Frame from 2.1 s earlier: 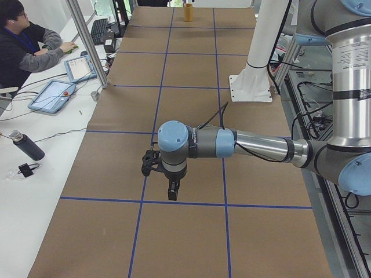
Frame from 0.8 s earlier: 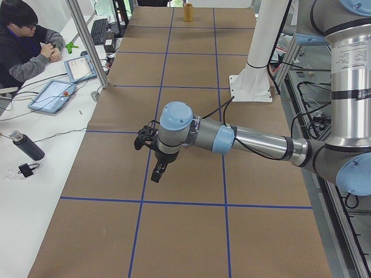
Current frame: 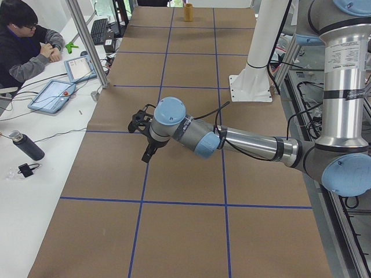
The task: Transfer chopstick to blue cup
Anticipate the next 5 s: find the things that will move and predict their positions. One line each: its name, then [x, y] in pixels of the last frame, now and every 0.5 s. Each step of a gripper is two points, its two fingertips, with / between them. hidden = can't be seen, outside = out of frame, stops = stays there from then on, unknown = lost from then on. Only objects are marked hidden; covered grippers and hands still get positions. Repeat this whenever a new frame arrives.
blue cup: hidden hidden [185, 136] [185, 136] [185, 135] [181, 118] [179, 101] [182, 91] [185, 81] stops
robot's left gripper: [147, 158]/[158, 141] [159, 143]/[165, 127] [171, 144]/[176, 130] [178, 145]/[183, 133] [181, 143]/[183, 140] [182, 128]/[183, 127] [175, 99]/[175, 99] [184, 82]/[184, 81] [185, 83]/[185, 83] [186, 85]/[186, 83] [181, 80]/[182, 72]
robot's right gripper: outside [184, 6]/[185, 2] [183, 12]/[185, 7] stops

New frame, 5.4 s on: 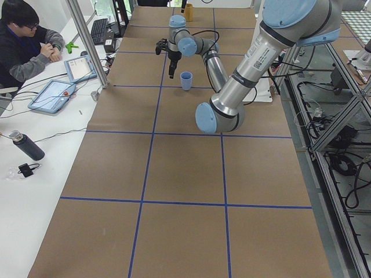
robot's left gripper: [172, 79]/[175, 69] [149, 104]/[158, 94] [119, 155]/[136, 142] [116, 185]/[135, 170] [120, 192]/[139, 176] [123, 194]/[141, 179] [124, 195]/[142, 179] [124, 195]/[142, 179] [124, 194]/[142, 178] [124, 194]/[142, 179] [132, 203]/[148, 185]
robot's right gripper: [183, 14]/[184, 9] [183, 10]/[184, 4] [187, 3]/outside [190, 2]/outside [189, 6]/[185, 1] [185, 6]/[183, 2] [183, 5]/[181, 1] [182, 3]/[181, 3] outside outside outside

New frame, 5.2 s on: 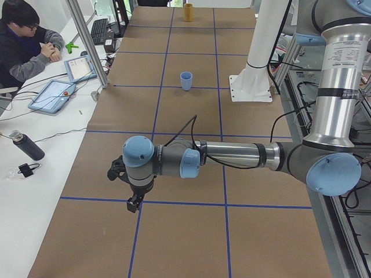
pink chopstick: hidden hidden hidden [176, 43] [180, 55] [183, 66] [183, 69] stops
robot's left gripper: [138, 208]/[150, 188] [151, 208]/[159, 187] [155, 209]/[163, 187] [155, 210]/[163, 188] [155, 210]/[163, 188] [155, 210]/[163, 188] [156, 210]/[163, 189] [156, 210]/[163, 188] [159, 209]/[164, 187] [161, 207]/[167, 186] [162, 207]/[168, 186]
robot's right gripper: outside outside [167, 17]/[168, 17] [169, 33]/[170, 33] [172, 46]/[173, 45] [177, 54]/[178, 53] [176, 57]/[179, 55] [167, 49]/[175, 44] [156, 31]/[162, 25] [160, 11]/[162, 5] [179, 5]/outside

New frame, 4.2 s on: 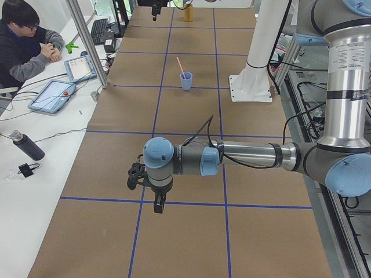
robot's left gripper: [161, 208]/[165, 186] [161, 207]/[167, 185] [164, 210]/[170, 188] [164, 208]/[170, 187] [163, 204]/[170, 183] [163, 204]/[170, 183] [166, 205]/[172, 184] [167, 206]/[173, 185] stops
robot's right gripper: [155, 20]/[159, 15] [168, 6]/[168, 0] [186, 5]/outside [190, 5]/outside stops

